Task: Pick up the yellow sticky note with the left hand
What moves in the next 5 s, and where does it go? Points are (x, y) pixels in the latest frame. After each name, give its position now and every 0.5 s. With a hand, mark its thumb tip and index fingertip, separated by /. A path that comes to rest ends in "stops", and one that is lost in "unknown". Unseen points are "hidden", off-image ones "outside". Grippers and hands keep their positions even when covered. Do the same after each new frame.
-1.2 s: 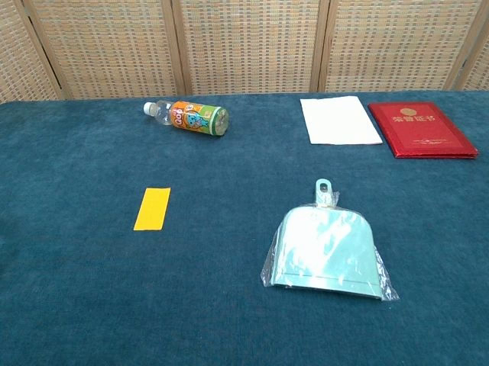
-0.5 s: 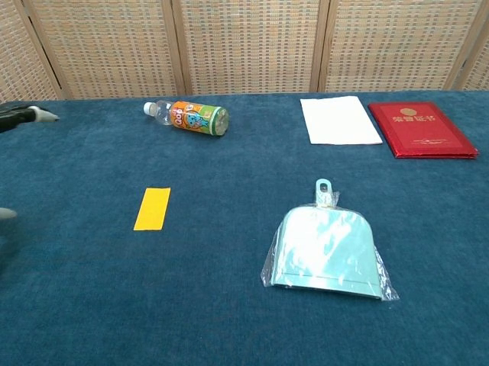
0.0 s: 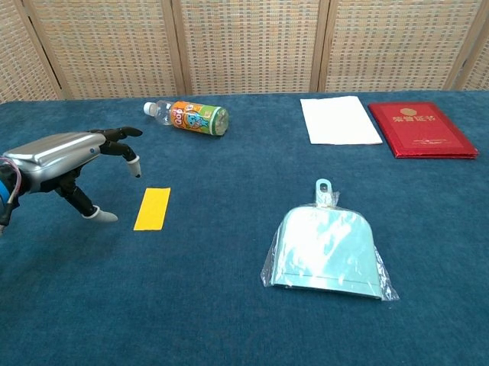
left robot hand: (116, 219)/(138, 175) (134, 225)/(150, 187) (145, 231)/(159, 194) (149, 228)/(161, 191) (147, 202)/(157, 165) (139, 219)/(153, 184) (140, 229)/(152, 198) (143, 229)/(153, 204) (144, 231)/(153, 208) (143, 223)/(151, 208) (142, 216)/(147, 209)

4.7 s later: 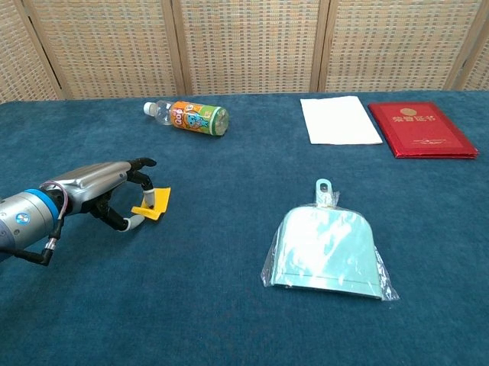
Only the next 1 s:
yellow sticky note: (153, 204) (154, 205) (159, 165)
left robot hand: (143, 217)/(151, 207) (142, 215)/(144, 211) (150, 158)/(151, 152)

